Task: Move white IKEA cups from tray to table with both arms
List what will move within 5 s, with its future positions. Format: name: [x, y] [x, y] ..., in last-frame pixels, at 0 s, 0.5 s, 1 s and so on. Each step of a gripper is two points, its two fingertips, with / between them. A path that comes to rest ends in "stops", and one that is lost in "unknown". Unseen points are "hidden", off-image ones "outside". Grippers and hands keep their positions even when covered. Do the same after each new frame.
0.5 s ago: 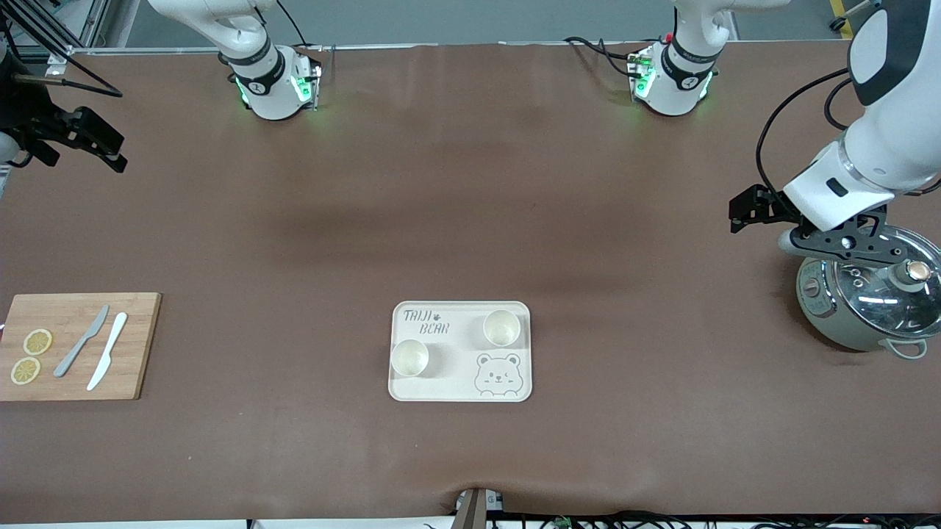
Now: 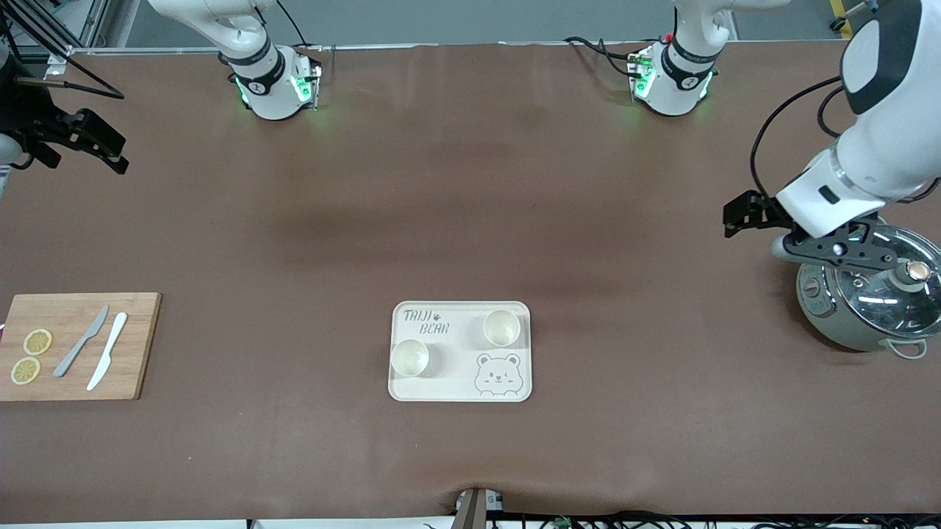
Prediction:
white cup: [501, 326] [501, 326] [501, 326] [501, 326] hidden hidden hidden hidden hidden [622, 291] [673, 270]
robot's left gripper: [728, 234]/[785, 244] [621, 268]/[672, 275] [523, 313]/[569, 315] [503, 331]/[548, 334] [495, 332]/[538, 335] [499, 331]/[540, 333] [499, 328]/[536, 329] [509, 326]/[516, 326] [526, 328]/[527, 328] [620, 303]/[622, 303] [689, 272]/[690, 272]
robot's right gripper: [62, 165]/[124, 170] [65, 168]/[127, 173] [63, 169]/[124, 174] [66, 149]/[127, 156] [253, 227]/[300, 243] [333, 298]/[375, 316] [353, 327]/[392, 345] [358, 338]/[396, 354] [368, 345]/[404, 360] [381, 346]/[416, 360] [382, 347]/[417, 361]

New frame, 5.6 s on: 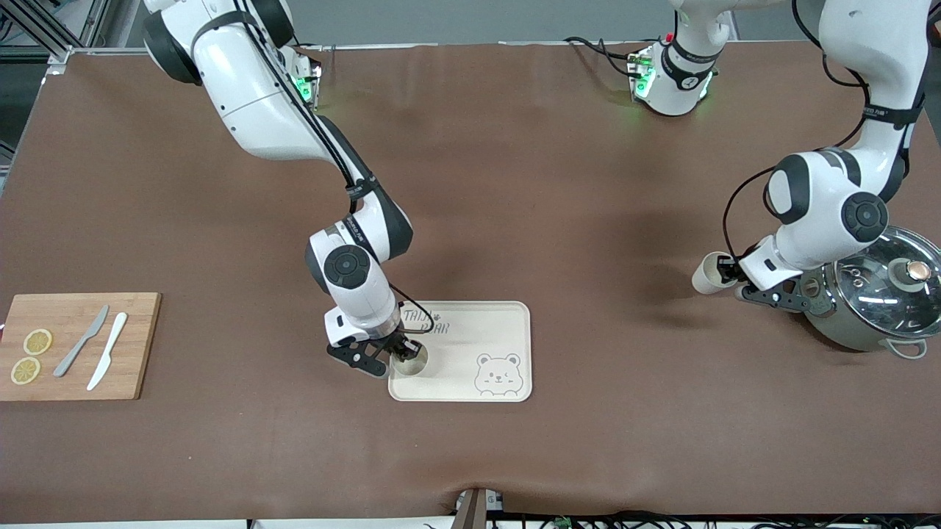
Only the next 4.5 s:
white cup: [410, 359] [409, 358] [292, 333] [196, 316] [199, 330] [216, 337] [229, 341] [237, 345] stops
robot's left gripper: [724, 280]/[726, 280] [725, 288]/[727, 288] [724, 289]/[747, 293] [729, 280]/[769, 288] [759, 292]/[806, 295] [717, 315]/[767, 315] [701, 302]/[755, 305] [718, 242]/[777, 250] [735, 213]/[797, 222] [740, 218]/[802, 225]
robot's right gripper: [396, 355]/[405, 358] [399, 357]/[401, 357] [360, 346]/[362, 347] [167, 311]/[169, 311] [180, 334]/[182, 334] [206, 341]/[207, 341] [218, 346]/[220, 346] [226, 349]/[227, 349] [218, 349]/[235, 349] [133, 319]/[180, 318]

